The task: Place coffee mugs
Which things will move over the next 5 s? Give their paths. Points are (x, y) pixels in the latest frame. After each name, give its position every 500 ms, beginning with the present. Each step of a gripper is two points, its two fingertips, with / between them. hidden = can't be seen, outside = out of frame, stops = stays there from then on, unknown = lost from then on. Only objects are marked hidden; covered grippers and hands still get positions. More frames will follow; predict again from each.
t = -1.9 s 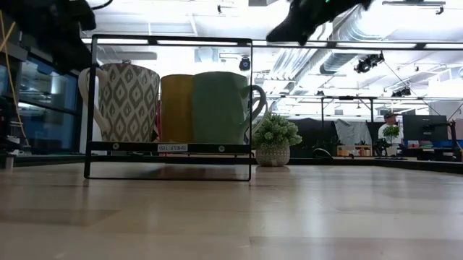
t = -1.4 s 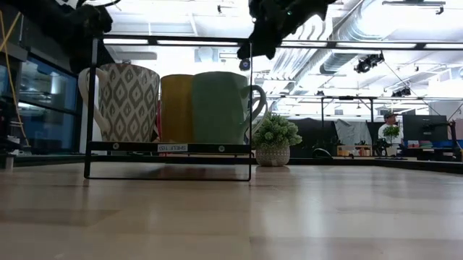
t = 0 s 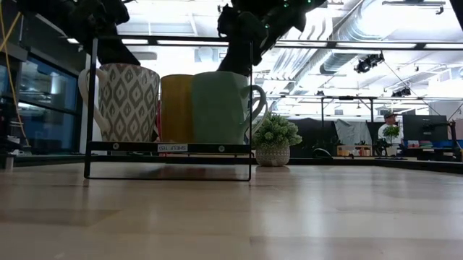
white mug with blue leaf pattern: hidden hidden hidden hidden hidden hidden hidden (240, 116) (276, 140) (339, 145) (388, 150)
robot's right gripper: (212, 91)/(212, 92) (210, 93)/(210, 94) (206, 92)/(206, 93) (205, 90)/(205, 91) (206, 95)/(206, 96) (201, 96)/(201, 96) (201, 93)/(201, 94) (248, 105)/(248, 105) (241, 100)/(241, 100) (243, 101)/(243, 101) (299, 91)/(299, 91)

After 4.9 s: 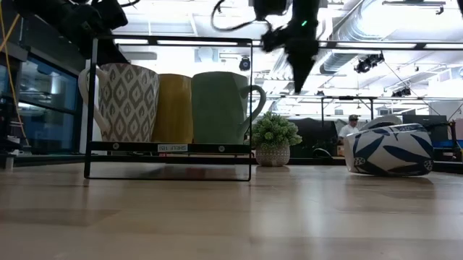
white mug with blue leaf pattern: (389, 149) (385, 150) (380, 150) (375, 150) (370, 151) (367, 152) (367, 152) (367, 152) (369, 152) (368, 151) (355, 150)
robot's left gripper: (135, 74)/(134, 72) (139, 71)/(138, 69) (145, 63)/(144, 61) stops
robot's right gripper: (292, 104)/(292, 104) (360, 76)/(360, 76) (382, 113)/(382, 113) (390, 137)/(390, 137) (388, 128)/(388, 128) (395, 132)/(395, 132) (372, 138)/(372, 138) (353, 145)/(353, 145) (351, 150)/(351, 150) (376, 155)/(376, 155) (363, 157)/(363, 157)

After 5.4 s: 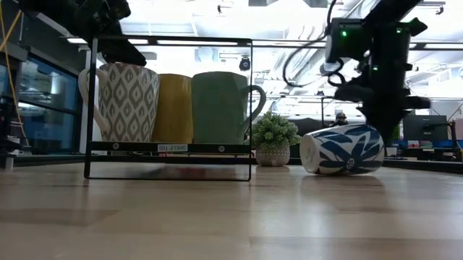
robot's left gripper: (145, 63)/(145, 60) (146, 66)/(145, 63) (149, 80)/(148, 78) (150, 77)/(149, 75) (147, 65)/(146, 63) (147, 64)/(146, 62) (147, 64)/(146, 62) (146, 65)/(145, 63) (145, 67)/(144, 65) (142, 70)/(141, 68) (140, 72)/(139, 70)
robot's right gripper: (367, 158)/(367, 158) (394, 157)/(394, 157) (387, 110)/(387, 110) (381, 114)/(381, 114) (365, 109)/(365, 109) (363, 116)/(363, 117) (361, 121)/(361, 121) (338, 102)/(338, 103) (347, 107)/(353, 116) (355, 111)/(363, 116) (349, 124)/(358, 135)

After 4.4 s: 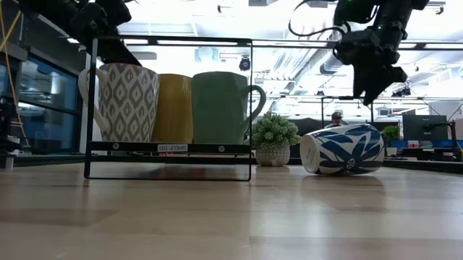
white mug with blue leaf pattern: (343, 149) (343, 149) (343, 149) (340, 148) (327, 143) (319, 80) (303, 62) (286, 58) (272, 76) (262, 86) (276, 102)
robot's left gripper: (142, 70)/(141, 68) (140, 72)/(139, 70) (141, 71)/(140, 69) (141, 71)/(140, 69) (141, 72)/(140, 70) (141, 72)/(140, 70) (141, 71)/(139, 70) (116, 17)/(112, 13) outside outside outside
robot's right gripper: (349, 109)/(357, 115) (359, 127)/(370, 133) (350, 130)/(359, 143) (333, 144)/(343, 155) (321, 136)/(321, 137) (319, 64)/(319, 64) (303, 46)/(303, 46) (277, 49)/(277, 49) (266, 70)/(266, 70) (249, 81)/(249, 81) (272, 89)/(272, 89)

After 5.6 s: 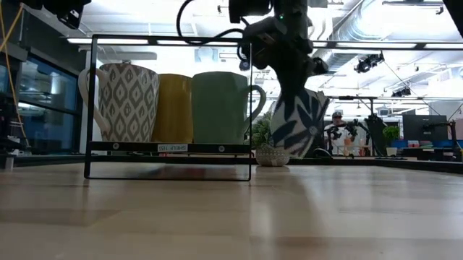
white mug with blue leaf pattern: (299, 123) (305, 135) (295, 139) (285, 139) (284, 141) (284, 141) (284, 141) (284, 141) (281, 131) (265, 85) (254, 91)
robot's right gripper: (286, 118)/(286, 118) (293, 135)/(293, 135) (285, 136)/(287, 136) (276, 135)/(282, 136) (272, 108)/(279, 111) (279, 111)/(286, 112) (286, 131)/(293, 131) (286, 147)/(292, 147) (286, 145)/(286, 145) (273, 95)/(273, 95) (260, 103)/(260, 103)

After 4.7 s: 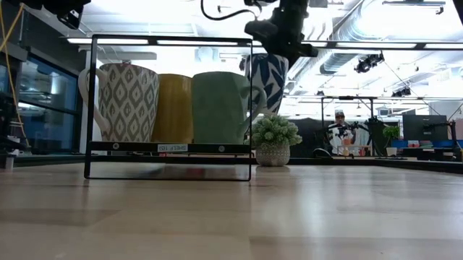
white mug with blue leaf pattern: (265, 84) (247, 96) (234, 97) (228, 96) (224, 102) (222, 105) (222, 106) (221, 109) hidden hidden hidden
robot's right gripper: (272, 93)/(272, 93) (253, 104)/(253, 104) (238, 108)/(238, 108) (237, 106)/(237, 106) (232, 112)/(232, 112) (230, 115)/(230, 115) (229, 115)/(229, 115) (227, 120)/(227, 120) (226, 120)/(229, 121) (222, 111)/(228, 112) (256, 75)/(259, 73)

